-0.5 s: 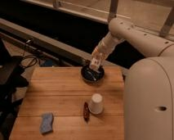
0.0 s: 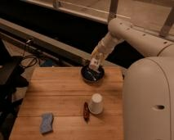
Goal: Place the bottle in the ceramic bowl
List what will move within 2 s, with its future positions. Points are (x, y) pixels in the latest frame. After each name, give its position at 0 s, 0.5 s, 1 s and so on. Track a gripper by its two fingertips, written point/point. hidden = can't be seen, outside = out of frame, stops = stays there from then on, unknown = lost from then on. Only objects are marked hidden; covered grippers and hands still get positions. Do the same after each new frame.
small bottle with white label: (95, 62) (93, 66) (92, 68) (92, 71) (92, 72)
robot's right gripper: (96, 59)/(97, 60) (93, 64)/(94, 64) (92, 65)/(94, 66) (88, 67)/(97, 71) (86, 67)/(98, 73)

